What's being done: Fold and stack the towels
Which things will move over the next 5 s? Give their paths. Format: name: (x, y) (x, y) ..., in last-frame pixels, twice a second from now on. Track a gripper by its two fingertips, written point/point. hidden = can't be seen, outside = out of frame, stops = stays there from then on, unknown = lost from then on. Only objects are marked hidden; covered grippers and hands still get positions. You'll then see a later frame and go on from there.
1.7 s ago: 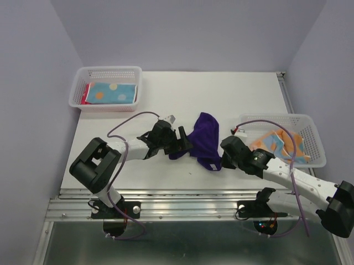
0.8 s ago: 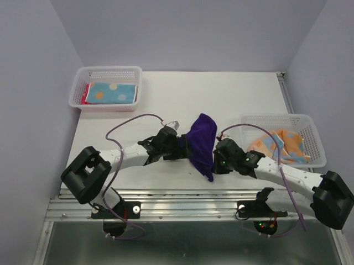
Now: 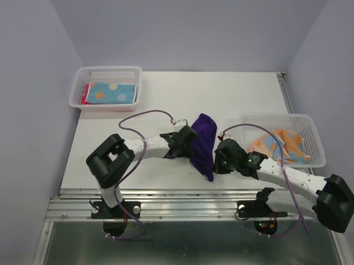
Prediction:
purple towel: (201, 146) (201, 146) (192, 138) (175, 113) (171, 124) (169, 144) (169, 154) stops
robot's left gripper: (185, 153)/(190, 153) (185, 153)/(185, 153) (182, 120)/(182, 120) (162, 69)/(162, 69) (141, 72)/(141, 72) (150, 85)/(150, 85) (159, 120)/(159, 120) (161, 114)/(161, 114) (161, 114)/(161, 114) stops
robot's right gripper: (213, 169)/(213, 169) (214, 169)/(214, 169) (209, 138)/(209, 138) (195, 90)/(195, 90) (201, 101)/(201, 101) (180, 93)/(180, 93) (183, 128)/(188, 120) (185, 132)/(198, 122) (184, 135)/(198, 128) (189, 132)/(204, 126) (192, 128)/(200, 125)

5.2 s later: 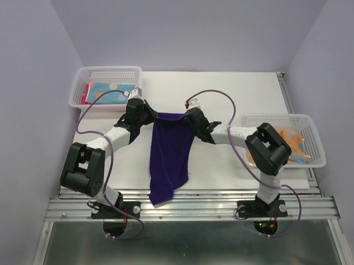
purple towel: (170, 155) (171, 153) (183, 123) (184, 125) (180, 151) (175, 137) (181, 119) (181, 121) (181, 129) (181, 132) (180, 135)
robot's left gripper: (157, 113)/(157, 113) (157, 108)/(157, 108) (141, 78)/(141, 78) (132, 98)/(132, 98) (129, 110)/(129, 110) (150, 69)/(150, 69) (154, 70)/(154, 70) (154, 74)/(154, 74) (153, 94)/(153, 94) (151, 114)/(151, 114) (150, 128)/(150, 128)
robot's right gripper: (195, 126)/(198, 125) (202, 118)/(202, 118) (205, 72)/(205, 72) (220, 91)/(220, 91) (221, 110)/(221, 110) (194, 72)/(194, 72) (201, 74)/(201, 74) (197, 81)/(197, 81) (200, 100)/(200, 100) (199, 121)/(199, 121) (199, 133)/(199, 133)

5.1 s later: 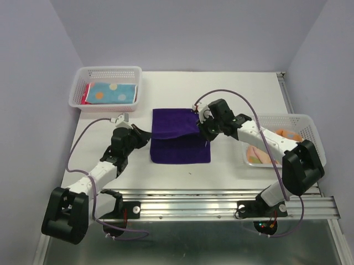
robot's left gripper: (151, 133)/(151, 133) (153, 150)/(153, 150) (145, 154)/(157, 146) (150, 122)/(164, 116) (154, 115)/(164, 112) (159, 111)/(159, 111) (157, 113)/(157, 113) (157, 114)/(157, 114) (155, 119)/(155, 119) (158, 113)/(160, 112) (154, 113)/(159, 111)
robot's right gripper: (199, 138)/(199, 138) (201, 154)/(202, 153) (195, 159)/(207, 149) (198, 125)/(215, 121) (204, 112)/(215, 112) (207, 113)/(210, 113) (205, 115)/(210, 115) (206, 117)/(206, 117) (207, 120)/(207, 120) (207, 115)/(207, 115) (207, 114)/(207, 114)

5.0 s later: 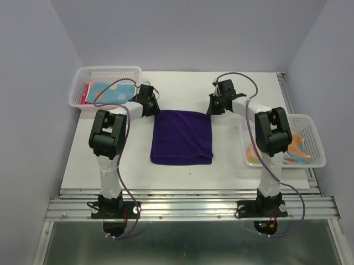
purple towel: (182, 137) (182, 137) (182, 143) (183, 148) (183, 150) (185, 153) (185, 153) (188, 151) (172, 130) (151, 100) (139, 88)
robot's left gripper: (154, 113)/(159, 111) (158, 113)/(158, 113) (156, 123)/(156, 123) (153, 144)/(153, 144) (153, 146)/(153, 146) (147, 158)/(160, 151) (154, 150)/(168, 145) (167, 144)/(167, 144) (165, 107)/(165, 107) (135, 80)/(135, 80) (127, 69)/(127, 69)
robot's right gripper: (207, 114)/(207, 114) (207, 114)/(207, 114) (208, 124)/(208, 124) (212, 142)/(212, 142) (212, 148)/(212, 148) (206, 164)/(218, 164) (203, 151)/(215, 148) (205, 150)/(217, 148) (207, 148)/(221, 145) (209, 146)/(224, 144) (210, 146)/(225, 144)

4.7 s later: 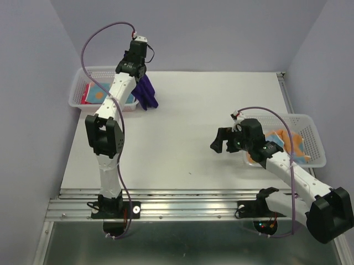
purple towel: (142, 88) (137, 88) (132, 87) (127, 86) (116, 91) (112, 91) (110, 92) stops
orange polka-dot towel: (278, 148) (278, 148) (279, 148) (280, 147) (281, 147) (281, 147) (281, 147) (279, 150) (277, 151) (275, 143) (254, 123)
robot's left gripper: (130, 70)/(130, 70) (120, 69)/(120, 69) (106, 68)/(106, 68) (101, 74)/(101, 74) (96, 81)/(96, 81) (82, 76)/(100, 77) (112, 72)/(131, 70) (150, 114)/(166, 113) (149, 115)/(165, 113) (145, 113)/(161, 110) (143, 118)/(159, 114)
robot's right gripper: (210, 146)/(224, 144) (210, 146)/(225, 144) (211, 146)/(226, 144) (212, 146)/(227, 145) (213, 145)/(229, 144) (215, 142)/(232, 142) (250, 119)/(267, 130) (283, 144)/(294, 160) (281, 155)/(285, 160) (286, 132)/(286, 132) (266, 89)/(266, 89)

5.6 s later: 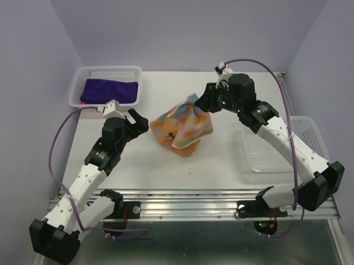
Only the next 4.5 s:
orange polka-dot towel: (182, 126) (176, 145) (175, 145) (174, 145) (177, 149) stops
robot's left gripper: (131, 127)/(147, 120) (141, 137)/(156, 131) (160, 127)/(172, 124) (167, 126)/(167, 126) (155, 140)/(155, 140) stops
robot's right gripper: (194, 103)/(199, 102) (202, 132)/(220, 132) (189, 151)/(205, 151) (189, 147)/(206, 148) (186, 133)/(202, 132) (186, 153)/(202, 149) (191, 154)/(203, 151) (194, 150)/(199, 149) (193, 147)/(193, 147) (188, 147)/(188, 147)

